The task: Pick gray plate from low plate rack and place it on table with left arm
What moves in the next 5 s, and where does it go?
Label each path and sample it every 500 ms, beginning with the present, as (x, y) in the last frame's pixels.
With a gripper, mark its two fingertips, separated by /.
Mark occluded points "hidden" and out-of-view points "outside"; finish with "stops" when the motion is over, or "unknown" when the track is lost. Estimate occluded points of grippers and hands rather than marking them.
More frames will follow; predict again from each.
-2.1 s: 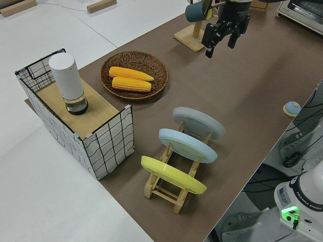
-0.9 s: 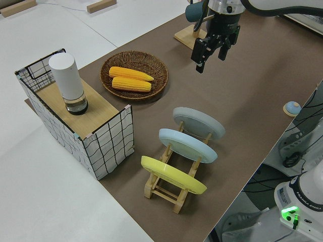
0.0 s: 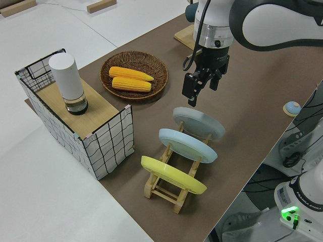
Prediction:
gray plate: (199, 124) (199, 124) (199, 124) (199, 123) (199, 123) (199, 123) (199, 119) (198, 116) (197, 112) (207, 96) (220, 82)
black robot gripper: (192, 105)/(213, 89) (191, 113)/(211, 97) (190, 120)/(209, 105) (191, 123)/(207, 110) (193, 124)/(204, 114) (195, 126)/(201, 118) (195, 122)/(200, 115) (194, 117)/(199, 112) (194, 113)/(198, 109) (205, 96)/(208, 92) (218, 83)/(221, 79)

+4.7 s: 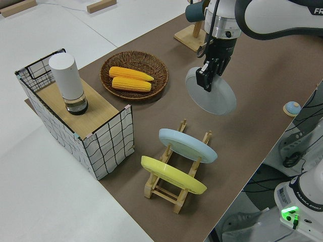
gray plate: (211, 91) (225, 78) (231, 74) (234, 76) (237, 77) (235, 84) (232, 92) (230, 98) (228, 101) (226, 104) (226, 104)
black robot gripper: (208, 91)/(212, 87) (222, 79)/(226, 75) (228, 78)/(231, 74) (230, 81)/(233, 77) (232, 84)/(235, 80) (229, 91)/(232, 87) (226, 98)/(229, 94) (222, 104)/(227, 99) (217, 108)/(228, 99) (212, 111)/(228, 98) (207, 101)/(224, 87)

